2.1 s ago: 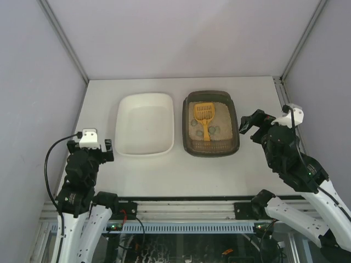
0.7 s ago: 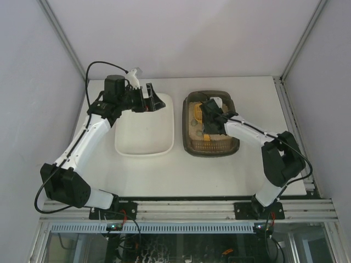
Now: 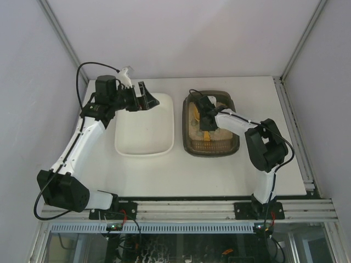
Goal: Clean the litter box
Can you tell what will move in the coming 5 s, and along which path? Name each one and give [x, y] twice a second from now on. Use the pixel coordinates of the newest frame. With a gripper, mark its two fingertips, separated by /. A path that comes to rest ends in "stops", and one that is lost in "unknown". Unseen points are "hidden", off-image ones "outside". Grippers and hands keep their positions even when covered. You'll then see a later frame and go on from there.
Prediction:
yellow slotted litter scoop: [204, 117] [203, 113] [199, 111] [195, 117] [195, 118] [196, 117] [195, 113] [194, 111] [218, 110] [218, 127] [208, 125]
robot's left gripper: [144, 103]/[159, 102] [143, 104]/[157, 102] [168, 102]/[181, 103] [180, 106]/[192, 106] [189, 108]/[196, 108] [192, 114]/[192, 114] [190, 104]/[191, 104] [188, 103]/[188, 103] [168, 98]/[181, 92] [171, 112]/[187, 103] [174, 120]/[190, 112]
robot's right gripper: [204, 129]/[208, 129] [206, 120]/[208, 120] [204, 127]/[206, 127] [198, 128]/[200, 128] [196, 130]/[198, 130] [200, 135]/[204, 135] [195, 132]/[196, 132] [195, 133]/[195, 134] [214, 130]/[216, 131] [217, 143]/[219, 144] [207, 142]/[210, 143]

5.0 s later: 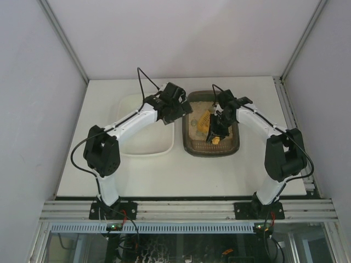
yellow slotted litter scoop: [208, 125] [202, 122] [209, 125] [214, 126] [213, 124] [213, 122] [216, 123] [202, 118] [170, 110] [164, 120] [196, 118]
grey-green litter clump: [194, 122] [195, 122] [201, 123] [206, 119] [205, 117] [210, 116] [216, 120] [199, 116] [171, 106] hidden [133, 148]
robot's left gripper: [174, 120]/[190, 112] [169, 118]/[184, 109] [131, 108]/[147, 100] [112, 125]/[131, 124] [107, 136]/[126, 137] [107, 137]/[125, 138] [106, 138]/[125, 139] [105, 133]/[124, 137] [99, 128]/[116, 130] [99, 137]/[116, 138] [121, 120]/[139, 123]
robot's right gripper: [207, 142]/[210, 143] [199, 139]/[201, 140] [207, 140]/[209, 141] [210, 149]/[211, 149] [205, 141]/[206, 142] [208, 139]/[208, 140] [213, 142]/[213, 143] [197, 136]/[197, 137] [169, 133]/[171, 133] [169, 140]/[171, 138] [212, 132]/[214, 132]

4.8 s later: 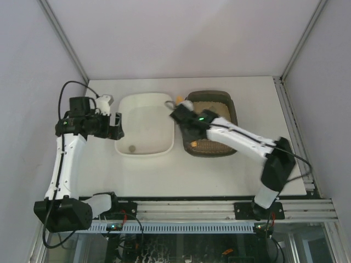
yellow slotted litter scoop: [185, 118] [219, 120] [217, 122] [213, 119] [217, 116] [220, 124] [218, 125] [211, 123] [205, 122] [192, 118] [159, 116]
grey-green litter clump: hidden [208, 118] [208, 118] [206, 116] [211, 114] [213, 121] [212, 121] [207, 120] [202, 119] [190, 115] hidden
robot's left gripper: [105, 131]/[123, 134] [166, 91]/[184, 91] [179, 106]/[195, 101] [165, 103]/[181, 97] [142, 118]/[159, 114] [133, 122]/[150, 121] [130, 130]/[147, 129] [130, 130]/[147, 129] [131, 131]/[148, 131] [125, 127]/[140, 129] [105, 132]/[121, 129]
robot's right gripper: [189, 138]/[192, 137] [219, 140]/[221, 141] [217, 141]/[219, 141] [210, 137]/[212, 138] [211, 135]/[213, 136] [213, 145]/[214, 146] [209, 143]/[210, 144] [204, 141]/[205, 142] [199, 142]/[199, 143] [187, 141]/[188, 142] [155, 134]/[158, 134]

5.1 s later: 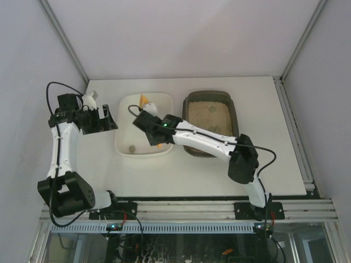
yellow slotted litter scoop: [149, 116] [163, 119] [197, 120] [218, 118] [216, 113] [216, 112] [213, 112] [216, 114] [216, 111] [217, 125] [215, 121]
grey-green litter clump: [212, 109] [212, 109] [212, 109] [212, 109] hidden hidden hidden hidden [210, 108] [210, 119] [209, 114]
robot's left gripper: [100, 130]/[117, 127] [96, 131]/[114, 127] [129, 110]/[147, 108] [149, 108]/[165, 102] [139, 110]/[157, 105] [134, 110]/[151, 105] [126, 108]/[145, 104] [124, 110]/[143, 106] [108, 122]/[129, 121] [108, 129]/[128, 132] [110, 136]/[129, 140]
robot's right gripper: [156, 139]/[158, 138] [172, 140]/[175, 139] [216, 141]/[218, 141] [216, 135]/[219, 135] [217, 130]/[220, 130] [218, 131]/[220, 131] [211, 130]/[214, 130] [210, 134]/[212, 134] [207, 131]/[209, 132] [205, 145]/[206, 146] [203, 139]/[203, 140]

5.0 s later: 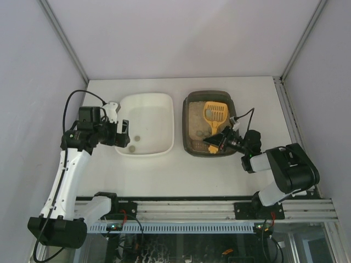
yellow slotted litter scoop: [215, 120] [210, 122] [212, 120] [209, 122] [211, 114] [201, 115] [171, 109] [161, 117] [176, 116] [204, 117] [224, 123]
grey-green litter clump: [209, 113] [202, 115] [206, 114] [203, 115] [206, 107] [195, 110] [166, 105] hidden [139, 146] [131, 151] [131, 151]
robot's left gripper: [110, 136]/[129, 140] [112, 137]/[130, 141] [115, 140]/[132, 144] [112, 141]/[130, 145] [109, 139]/[127, 142] [109, 140]/[128, 142] [108, 142]/[127, 144] [99, 142]/[119, 143] [102, 143]/[121, 144] [137, 119]/[155, 123] [151, 110]/[169, 108]
robot's right gripper: [202, 140]/[202, 141] [198, 142]/[199, 143] [198, 141]/[198, 142] [199, 139]/[199, 140] [199, 138]/[200, 138] [194, 141]/[195, 141] [169, 139]/[171, 138] [168, 143]/[170, 142] [176, 141]/[178, 139] [221, 140]/[224, 140] [219, 146]/[221, 146]

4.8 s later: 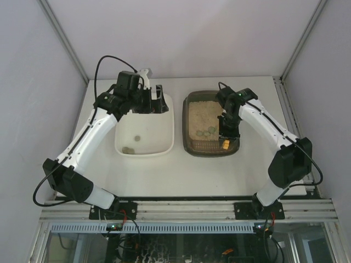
yellow slotted litter scoop: [225, 123] [222, 123] [220, 123] [217, 122] [219, 126] [218, 122] [214, 122] [212, 115] [212, 113] [211, 116] [214, 115]
grey-green litter clump: [212, 130] [212, 130] [211, 130] hidden [212, 124] [210, 118] [206, 113] [206, 109] [209, 109] [214, 112] [210, 110]
robot's left gripper: [150, 109]/[168, 109] [144, 117]/[162, 116] [138, 123]/[156, 124] [133, 126]/[151, 127] [131, 126]/[150, 126] [126, 125]/[145, 126] [111, 128]/[132, 130] [112, 141]/[131, 147] stops
robot's right gripper: [221, 147]/[224, 148] [217, 147]/[219, 147] [215, 147]/[218, 148] [211, 144]/[214, 144] [209, 143]/[212, 144] [209, 139]/[210, 141] [203, 144]/[204, 145] [200, 136]/[200, 136] [201, 131]/[201, 132] [200, 134]/[200, 135] [202, 133]/[202, 135]

